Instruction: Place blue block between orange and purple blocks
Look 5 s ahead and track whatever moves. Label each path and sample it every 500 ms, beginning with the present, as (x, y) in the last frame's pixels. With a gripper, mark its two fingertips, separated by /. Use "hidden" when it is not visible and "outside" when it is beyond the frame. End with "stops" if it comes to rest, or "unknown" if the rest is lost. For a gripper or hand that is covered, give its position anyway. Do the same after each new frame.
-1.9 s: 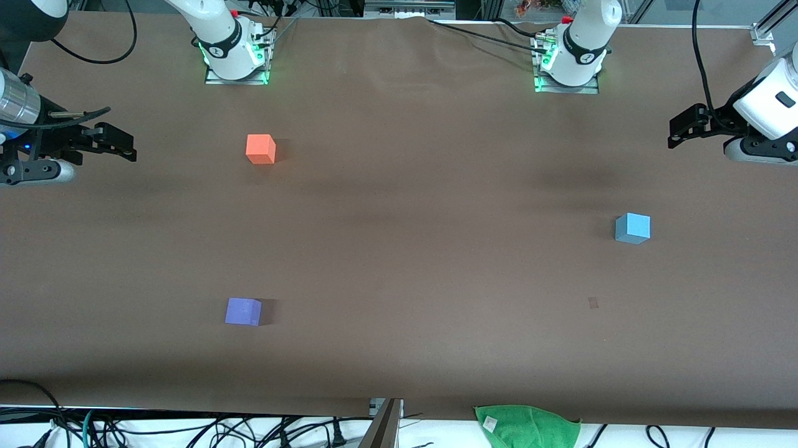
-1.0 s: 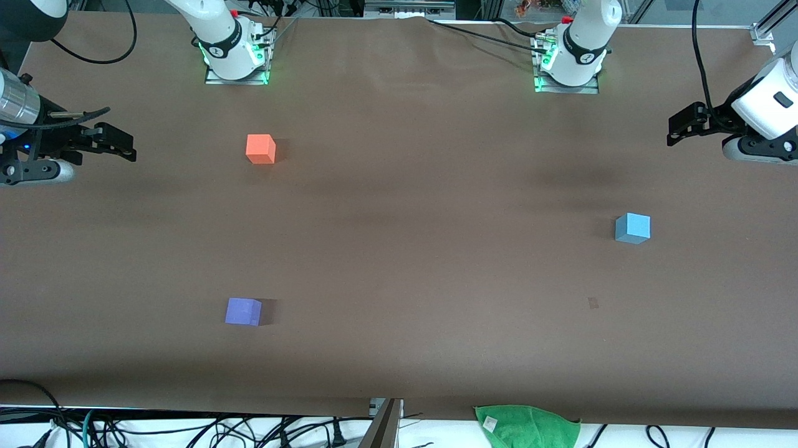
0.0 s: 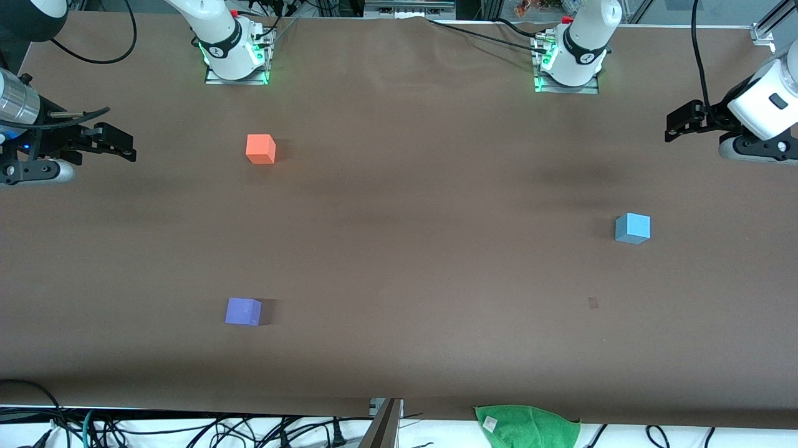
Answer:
light blue block: (632, 228) (632, 228) (632, 228) (632, 228) (632, 228) (632, 228) (632, 228) (626, 227) (592, 221) hidden hidden
robot's left gripper: (668, 136)/(717, 141) (655, 159)/(702, 163) (643, 204)/(685, 208) (632, 214)/(670, 219) (626, 222)/(661, 226) (620, 224)/(654, 229) (620, 226)/(645, 230) (622, 226)/(643, 230) (596, 215)/(618, 219) (493, 204)/(516, 207) (417, 209)/(437, 209)

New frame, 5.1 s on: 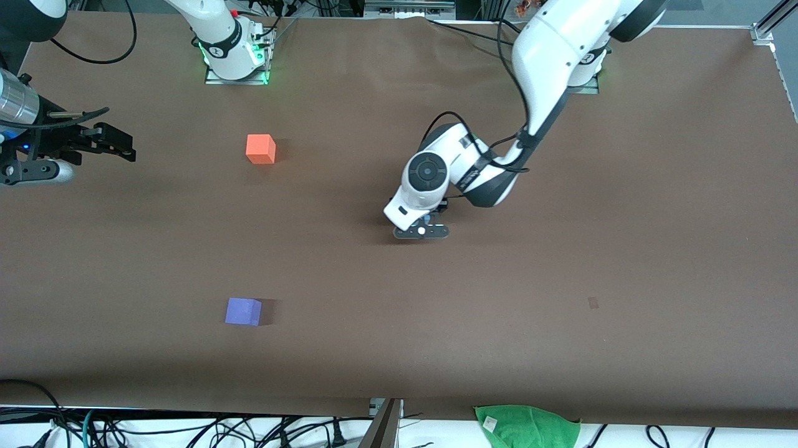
robot's left gripper: (406, 210)/(426, 209) (401, 211)/(426, 211) (399, 206)/(434, 205) (481, 194)/(524, 193) (597, 174)/(647, 175) (659, 148)/(710, 154) (666, 141)/(716, 146) stops
robot's right gripper: (82, 160)/(131, 157) (82, 160)/(131, 157) (82, 160)/(131, 157) (88, 166)/(136, 162) (121, 185)/(166, 180) (176, 196)/(220, 189) (284, 201)/(326, 200) (353, 205)/(390, 208) (387, 214)/(421, 216) (394, 216)/(428, 216) (392, 218)/(426, 217)

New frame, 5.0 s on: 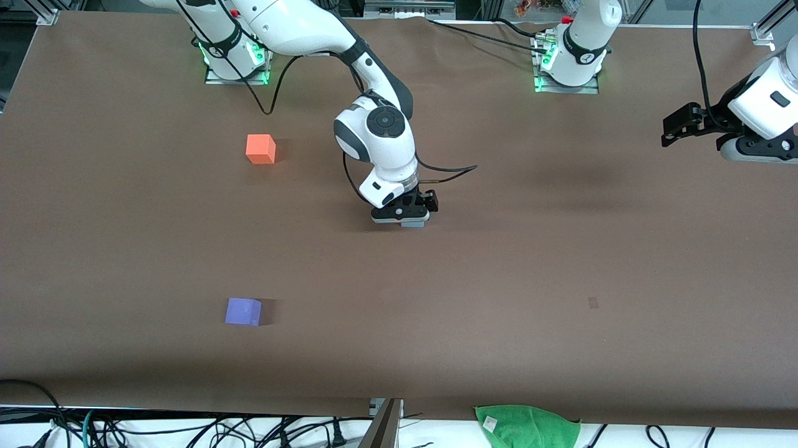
light blue block: (413, 212) (413, 212) (413, 212) (413, 212) (409, 218) (400, 228) (347, 230) (294, 232) (242, 234) (248, 226) (252, 222)
robot's right gripper: (392, 218)/(426, 217) (396, 220)/(428, 218) (396, 220)/(429, 217) (397, 219)/(429, 217) (404, 221)/(424, 220) (392, 235)/(413, 234) (331, 252)/(352, 249) (263, 248)/(285, 247) (238, 239)/(258, 239) (239, 231)/(258, 232) (240, 227)/(259, 228)

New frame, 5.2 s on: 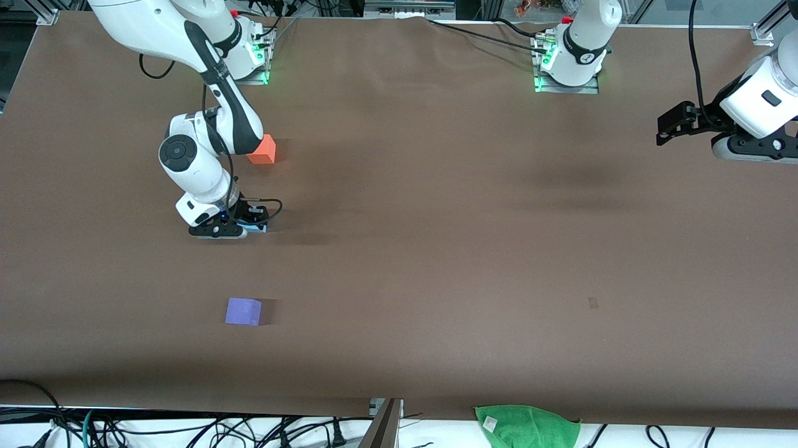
robot's right gripper: (240, 227)/(260, 227) (228, 232)/(262, 231) (214, 234)/(251, 230) (164, 224)/(207, 217) (130, 191)/(176, 185) (114, 168)/(160, 162) (84, 151)/(135, 145) (82, 142)/(133, 138) (82, 146)/(133, 141) (85, 151)/(136, 146) (86, 153)/(137, 147)

